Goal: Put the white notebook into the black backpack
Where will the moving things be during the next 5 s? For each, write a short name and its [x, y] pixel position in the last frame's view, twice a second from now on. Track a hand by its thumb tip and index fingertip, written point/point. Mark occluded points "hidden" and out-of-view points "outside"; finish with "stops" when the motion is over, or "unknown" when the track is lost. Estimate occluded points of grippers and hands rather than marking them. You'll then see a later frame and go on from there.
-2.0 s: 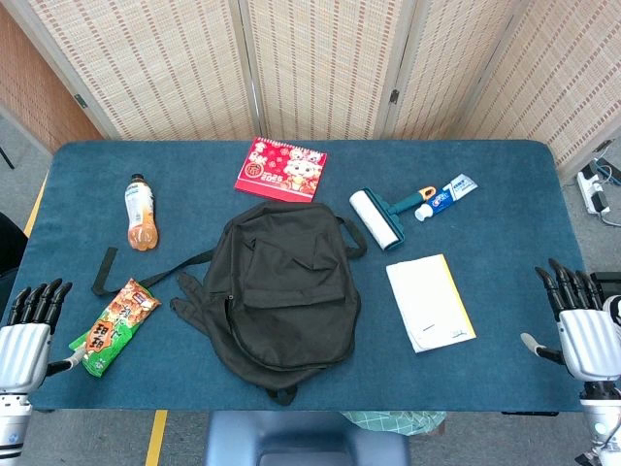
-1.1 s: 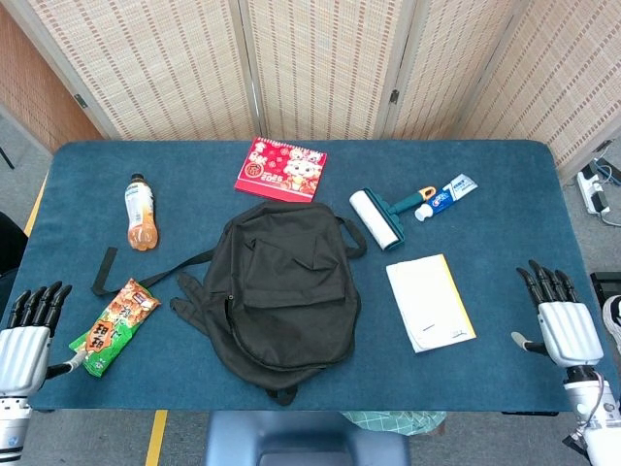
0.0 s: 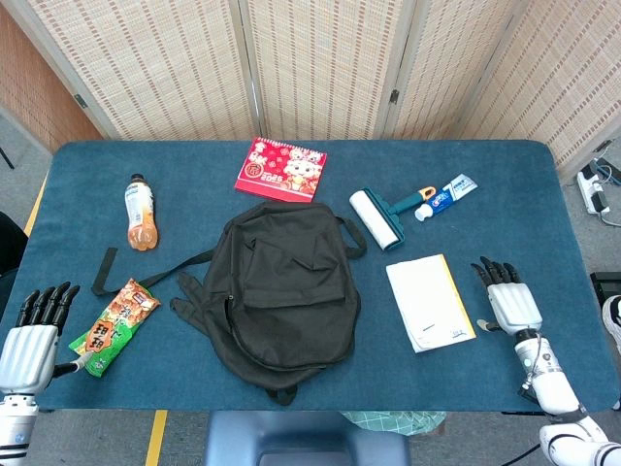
white notebook: [431, 303] [417, 298] [398, 299] [398, 300] [398, 300] [398, 300] [397, 299] [392, 296] [380, 290] stops
right robot hand: [477, 321]/[472, 264] [453, 325]/[442, 271] [419, 335]/[400, 281] [434, 315]/[414, 281] [427, 323]/[406, 294] [422, 327]/[399, 300] [419, 326]/[397, 299] [413, 321]/[393, 295] [401, 311]/[381, 285] [391, 309]/[372, 287] [392, 312]/[380, 295]

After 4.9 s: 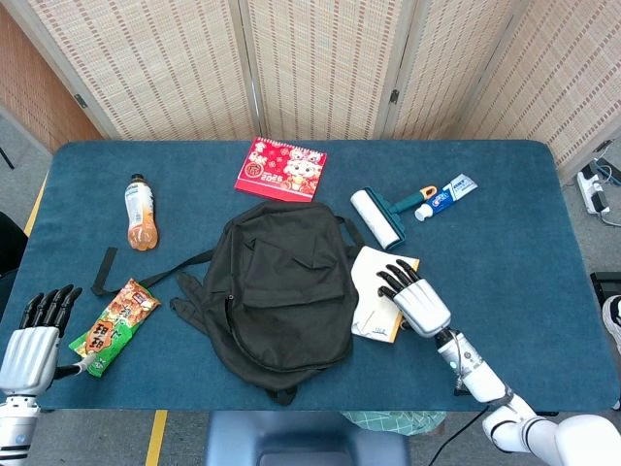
white notebook: [381, 293] [376, 290] [383, 282] [399, 263] [409, 253] [400, 271] [400, 283] [391, 293] [357, 350] [325, 367] [295, 346]
left robot hand: [95, 354]/[82, 288] [95, 354]/[82, 287] [98, 354]/[95, 281] [127, 344]/[138, 274] [185, 344]/[213, 287] [230, 362]/[264, 317] [249, 354]/[276, 316] [256, 331]/[277, 296] [265, 262]/[272, 237] [264, 231]/[263, 209] [260, 229]/[261, 209]
right robot hand: [393, 313]/[379, 293] [389, 310]/[382, 302] [399, 303]/[396, 298] [417, 291]/[418, 288] [432, 287]/[433, 284] [426, 303]/[426, 298] [424, 311]/[424, 306] [419, 320]/[418, 317] [391, 368]/[386, 366] [354, 372]/[349, 374] [316, 349]/[312, 349]

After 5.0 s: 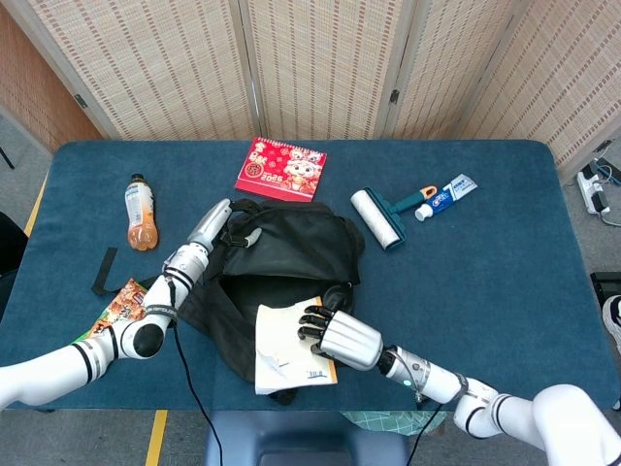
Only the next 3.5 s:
white notebook: [295, 346] [278, 320] [278, 300] [276, 296] [276, 296] [277, 296] hidden hidden
left robot hand: [260, 229]/[261, 209] [255, 230]/[256, 210] [253, 230]/[255, 210] [252, 229]/[255, 210] [251, 232]/[253, 212] [247, 262]/[253, 232] [226, 297]/[235, 246] [173, 291]/[171, 237]
right robot hand: [316, 349]/[312, 349] [295, 325]/[292, 324] [290, 308]/[287, 306] [285, 301]/[282, 297] [285, 309]/[267, 291] [331, 320]/[310, 296] [397, 322]/[369, 282] [440, 310]/[424, 259]

